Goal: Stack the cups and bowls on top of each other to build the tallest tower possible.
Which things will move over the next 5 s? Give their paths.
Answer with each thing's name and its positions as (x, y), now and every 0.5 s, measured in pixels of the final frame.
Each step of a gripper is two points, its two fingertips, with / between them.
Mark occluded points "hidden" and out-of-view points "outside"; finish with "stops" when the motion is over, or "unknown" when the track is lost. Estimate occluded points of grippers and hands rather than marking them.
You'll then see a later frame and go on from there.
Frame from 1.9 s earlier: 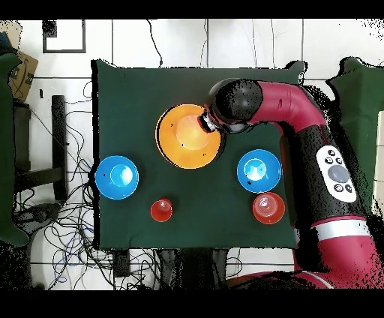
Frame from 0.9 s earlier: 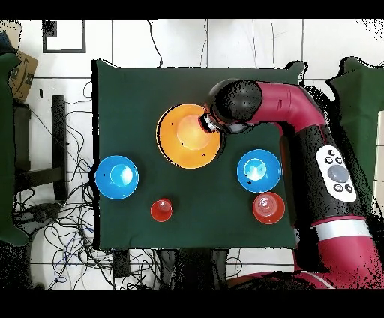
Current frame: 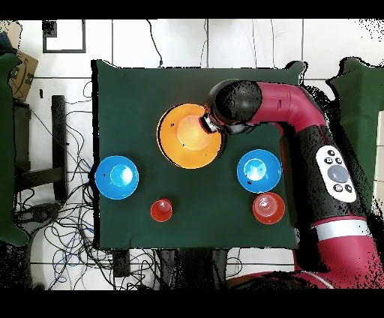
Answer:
large orange bowl: (190, 136) (191, 136) (190, 136) (187, 136) (184, 137) stops
gripper: (214, 121)/(214, 121) (215, 120)/(215, 120) (215, 120)/(215, 120) (210, 119)/(210, 119) (205, 119)/(205, 119) stops

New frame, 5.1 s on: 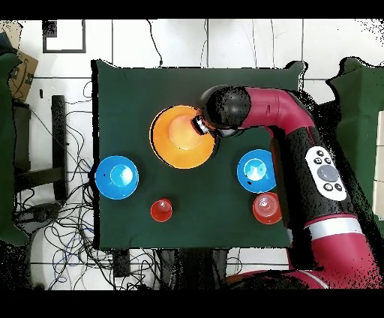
gripper: (206, 121)/(206, 121) (206, 123)/(206, 123) (206, 122)/(206, 122) (206, 122)/(206, 122) (205, 122)/(205, 122) (201, 125)/(209, 120) (199, 128)/(209, 121) (198, 129)/(208, 122) (197, 132)/(207, 125) (195, 137)/(205, 130) (196, 138)/(206, 131)

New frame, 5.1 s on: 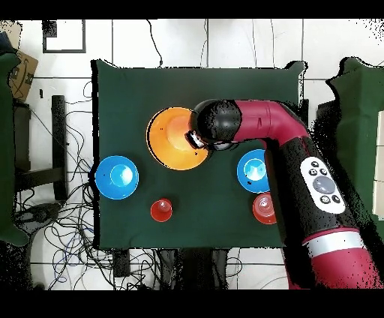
gripper: (197, 138)/(207, 130) (199, 134)/(209, 126) (206, 123)/(217, 115) (216, 118)/(228, 109) (223, 113)/(236, 104) (241, 114)/(254, 106) (260, 117)/(274, 110) (256, 115)/(270, 108) (248, 111)/(261, 104) (245, 111)/(258, 105) (251, 113)/(263, 106)

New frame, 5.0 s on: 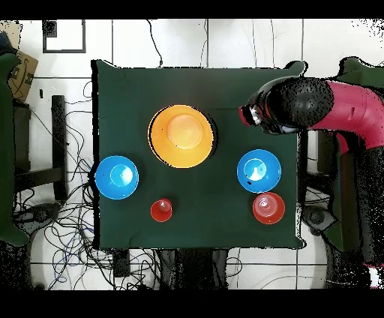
gripper: (250, 112)/(263, 106) (252, 114)/(265, 108) (247, 119)/(259, 113) (245, 120)/(256, 114) (245, 121)/(256, 116) (247, 123)/(258, 117) (253, 123)/(264, 116) (262, 127)/(272, 119) (261, 128)/(270, 120) (258, 130)/(267, 121) (257, 131)/(266, 123)

